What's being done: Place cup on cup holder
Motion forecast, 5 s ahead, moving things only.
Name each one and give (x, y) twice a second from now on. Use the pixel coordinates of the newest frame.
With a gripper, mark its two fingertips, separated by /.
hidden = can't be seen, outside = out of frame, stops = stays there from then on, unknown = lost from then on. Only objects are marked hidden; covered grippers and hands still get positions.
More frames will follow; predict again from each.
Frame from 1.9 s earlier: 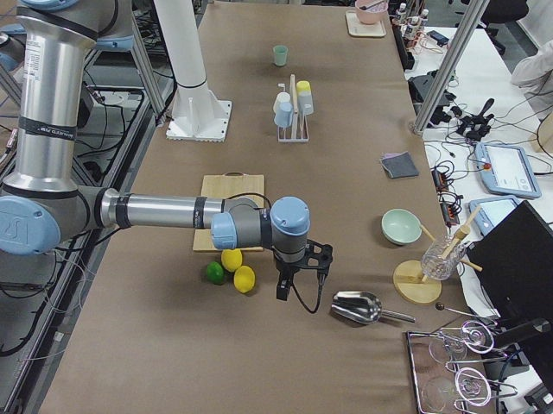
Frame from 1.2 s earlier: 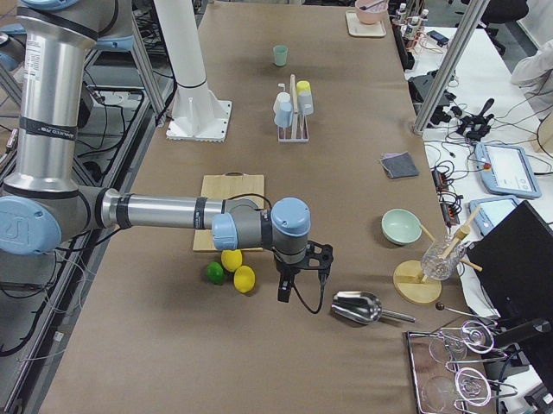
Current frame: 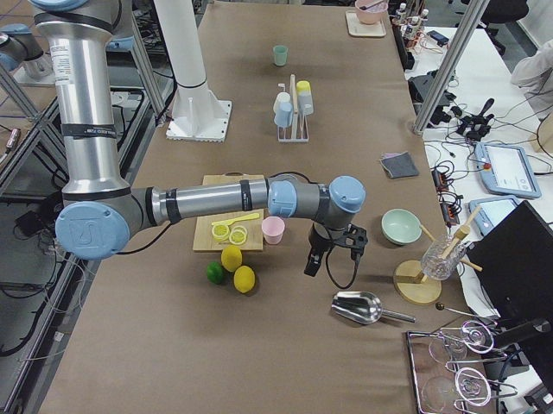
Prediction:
robot's left gripper: outside outside outside outside outside/(324, 7) (325, 14)/(323, 24) (319, 27)/(318, 36) (314, 36)/(314, 45) (311, 40)/(310, 49) (303, 45)/(301, 54) (294, 51)/(292, 60)
robot's right gripper: (314, 248)/(308, 273) (322, 227)/(318, 250) (325, 214)/(323, 237) (313, 217)/(310, 239) (305, 218)/(303, 240) (298, 218)/(298, 239) (294, 219)/(293, 241) (287, 222)/(285, 243) (279, 223)/(277, 245) (270, 225)/(268, 246) (266, 227)/(264, 246)

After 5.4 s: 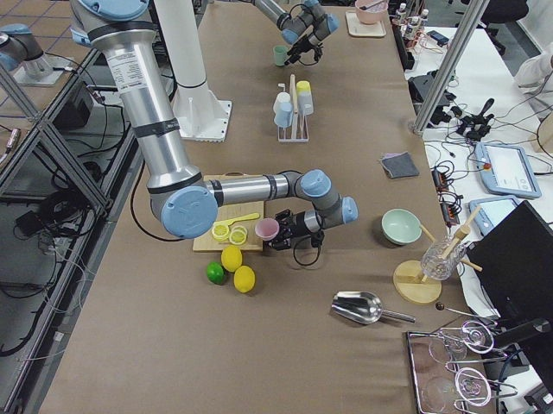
pink cup: (268, 230) (277, 226) (287, 222) (296, 215) (306, 201) (315, 184) (321, 161) (327, 139) (330, 136) (331, 131) (329, 119)
green cup: (280, 55) (279, 56) (278, 56) (277, 56) (276, 55) (276, 52) (279, 43) (284, 35) (303, 32) (319, 29) (323, 24)
robot's left gripper: (287, 55)/(285, 64) (282, 56)/(280, 65) (278, 57)/(276, 66) (277, 57)/(275, 65) (275, 56)/(273, 64) (272, 55)/(271, 62) (274, 49)/(274, 56) (285, 38)/(282, 45) (305, 30)/(299, 37) (325, 32)/(317, 38) (332, 29)/(322, 35)
robot's right gripper: (266, 228)/(264, 244) (268, 228)/(266, 244) (279, 224)/(278, 240) (297, 210)/(297, 228) (311, 190)/(311, 208) (317, 178)/(318, 197) (324, 151)/(324, 169) (330, 124)/(332, 140) (330, 124)/(336, 138) (326, 123)/(335, 133) (321, 113)/(333, 120)

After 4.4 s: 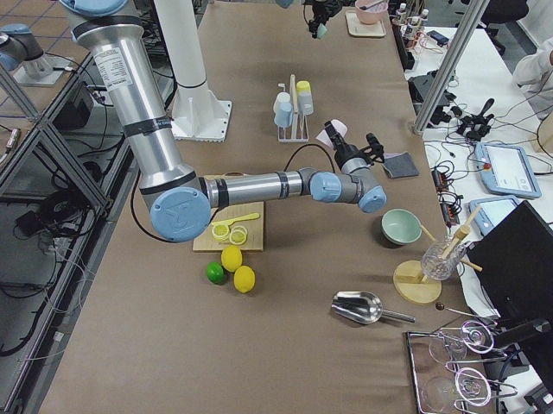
pink cup: (332, 133) (329, 121) (326, 110) (324, 109) (322, 106) (319, 101) (314, 97) (310, 93) (306, 93) (302, 94) (302, 101)
green cup: (319, 29) (322, 25) (325, 21) (312, 32) (297, 44) (287, 50) (281, 53) (277, 56) (277, 59) (278, 60) (284, 55)
robot's left gripper: (322, 32)/(315, 38) (332, 31)/(322, 36) (335, 24)/(325, 29) (329, 26)/(319, 31) (309, 43)/(299, 46) (292, 50)/(284, 54) (288, 50)/(279, 56) (286, 54)/(277, 59) (286, 59)/(276, 63) (289, 59)/(280, 64) (295, 54)/(286, 59)
robot's right gripper: (327, 123)/(335, 135) (321, 115)/(332, 124) (318, 103)/(331, 108) (314, 100)/(328, 101) (311, 103)/(326, 102) (312, 97)/(327, 94) (308, 91)/(323, 88) (299, 90)/(313, 87) (293, 90)/(306, 87) stops

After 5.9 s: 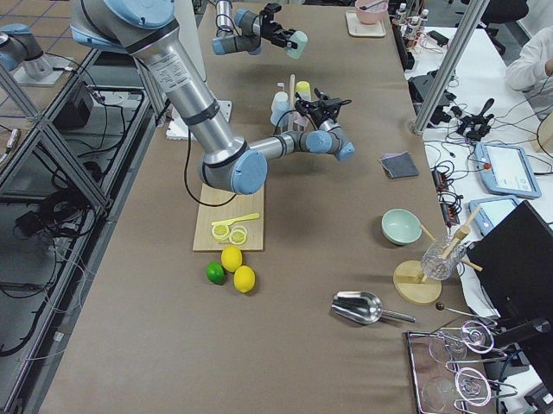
green cup: (296, 45) (288, 54) (281, 63) (279, 68) (281, 68) (283, 70) (283, 72) (283, 74) (283, 77) (283, 77) (281, 85)
robot's left gripper: (307, 42)/(298, 47) (297, 51)/(288, 55) (289, 63)/(279, 67) (292, 63)/(282, 68) (293, 63)/(283, 69) (293, 68)/(283, 74) (293, 70)/(283, 76) stops
robot's right gripper: (296, 94)/(314, 90) (308, 99)/(326, 96) (308, 112)/(325, 114) (306, 121)/(320, 127) (310, 118)/(319, 133) (309, 136)/(311, 156) (302, 154)/(297, 175) (295, 189)/(296, 213) (299, 214)/(304, 239) (305, 224)/(312, 249) (306, 235)/(311, 260)

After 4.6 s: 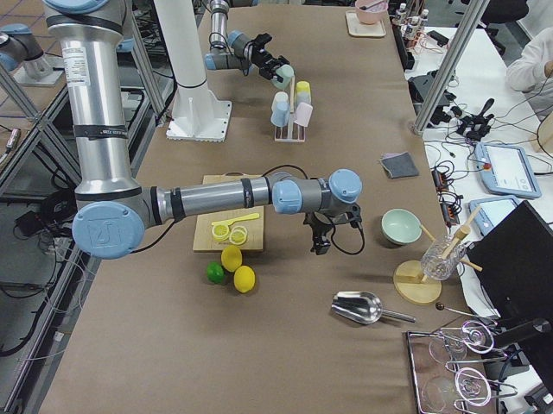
green cup: (283, 77) (281, 86) stops
robot's left gripper: (293, 74)/(284, 81) (293, 72)/(281, 80) (294, 68)/(281, 76) (305, 42)/(291, 51) (349, 25)/(334, 40) (362, 25)/(352, 40) (350, 23)/(344, 37) (327, 13)/(326, 23) outside/(316, 5) outside outside
robot's right gripper: (306, 225)/(313, 250) (305, 235)/(310, 261) (300, 242)/(298, 267) (299, 245)/(296, 270) (297, 258)/(294, 284) (292, 274)/(289, 302) (289, 280)/(287, 308) (295, 270)/(295, 298) (305, 257)/(304, 285) (304, 254)/(303, 281) (305, 252)/(302, 280)

